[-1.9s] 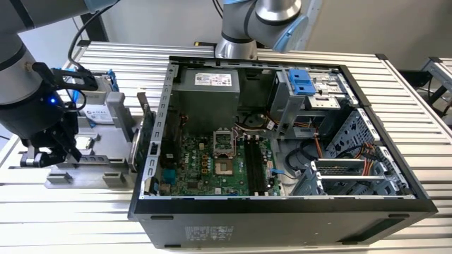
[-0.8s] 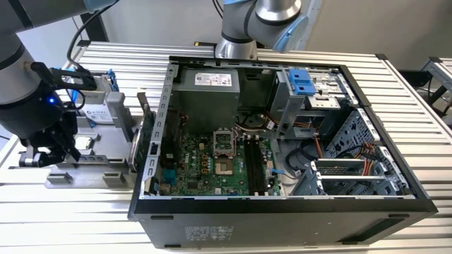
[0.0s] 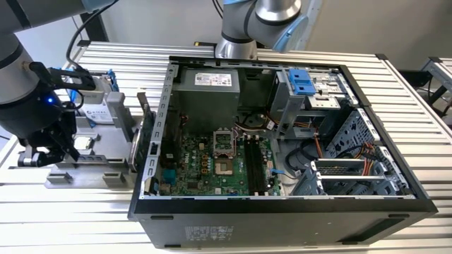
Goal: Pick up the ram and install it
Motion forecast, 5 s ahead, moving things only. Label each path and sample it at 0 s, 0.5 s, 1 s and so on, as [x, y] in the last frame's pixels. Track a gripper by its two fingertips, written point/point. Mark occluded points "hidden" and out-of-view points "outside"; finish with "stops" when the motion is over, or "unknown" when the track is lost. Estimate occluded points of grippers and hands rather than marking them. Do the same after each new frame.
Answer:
RAM stick: [80, 159] [79, 159] [78, 159] [78, 158] [77, 157] [76, 156] [76, 155] [75, 155] [74, 154] [73, 152] [72, 151]
gripper: [72, 158]/[72, 158] [72, 158]/[72, 158] [71, 158]/[71, 158] [70, 157]/[70, 157] [69, 155]/[69, 155] [69, 154]/[69, 154] [68, 154]/[68, 154] [68, 153]/[68, 153] [67, 152]/[67, 152] [66, 151]/[66, 151] [65, 149]/[65, 149]

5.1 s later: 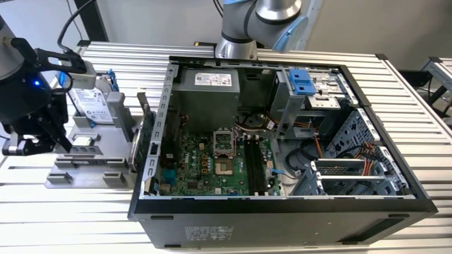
RAM stick: [71, 150] [70, 148] [68, 146] [67, 144] [66, 143] [64, 141] [63, 139] [61, 137] [59, 135] [56, 134] [54, 132]
gripper: [64, 149]/[64, 149] [63, 147]/[63, 147] [61, 145]/[61, 145] [60, 143]/[60, 143] [59, 142]/[59, 142] [57, 140]/[57, 140] [56, 138]/[56, 138] [54, 136]/[54, 136] [53, 135]/[53, 135] [52, 133]/[52, 133] [50, 131]/[50, 131]

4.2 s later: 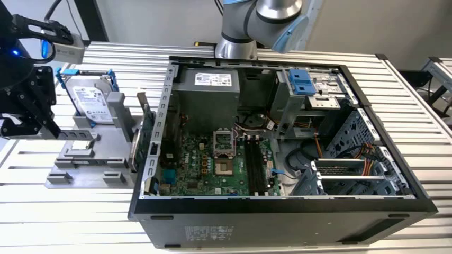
RAM stick: [58, 135] [55, 133] [52, 132] [50, 130] [48, 129] [47, 129] [47, 128] [45, 126] [42, 123] [41, 121] [39, 120]
gripper: [53, 134]/[53, 134] [51, 132]/[51, 132] [49, 130]/[49, 130] [48, 128]/[48, 128] [48, 128]/[48, 128] [48, 128]/[48, 128] [47, 127]/[47, 127] [45, 124]/[45, 124] [43, 122]/[43, 122] [41, 120]/[41, 120] [40, 118]/[40, 118]

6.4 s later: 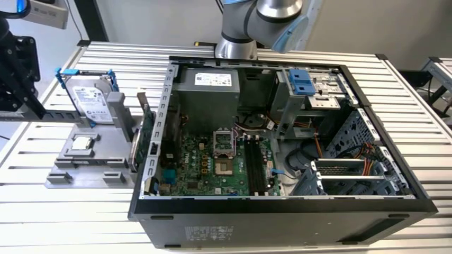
RAM stick: [35, 116] [34, 115] [33, 114] [31, 112] [30, 110] [28, 108] [27, 107] [31, 107] [38, 107] [46, 107] [53, 107]
gripper: [37, 114]/[37, 114] [36, 114]/[36, 114] [36, 113]/[36, 113] [34, 111]/[34, 111] [32, 109]/[32, 109] [30, 106]/[30, 106] [30, 105]/[30, 105] [32, 105]/[32, 105] [42, 105]/[42, 105] [50, 105]/[50, 105] [57, 105]/[57, 105]

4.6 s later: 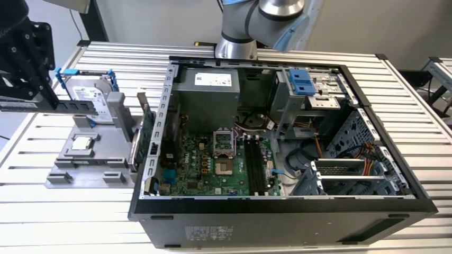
RAM stick: [48, 107] [54, 107] [61, 107] [67, 107] [73, 107] [79, 107] [85, 107] [91, 107] [96, 107] [106, 107] [122, 107]
gripper: [51, 105]/[51, 105] [59, 105]/[59, 105] [67, 105]/[67, 105] [74, 105]/[74, 105] [81, 106]/[81, 106] [86, 106]/[86, 106] [92, 106]/[92, 106] [98, 106]/[98, 106] [104, 106]/[104, 106] [121, 106]/[121, 106] [131, 106]/[131, 106]

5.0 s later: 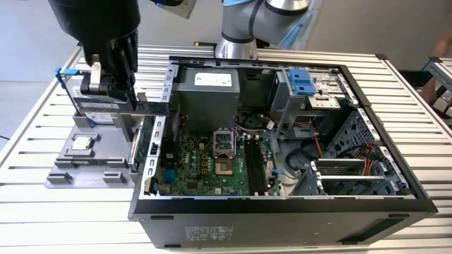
RAM stick: [122, 107] [131, 107] [138, 107] [145, 108] [153, 108] [160, 108] [165, 108] [171, 108] [178, 108] [187, 108] [195, 108]
gripper: [131, 106]/[131, 106] [139, 106]/[139, 106] [147, 107]/[147, 107] [154, 107]/[154, 107] [160, 107]/[160, 107] [166, 107]/[166, 107] [171, 107]/[171, 107] [177, 107]/[177, 107] [185, 107]/[185, 107] [193, 108]/[193, 108] [201, 108]/[201, 108]

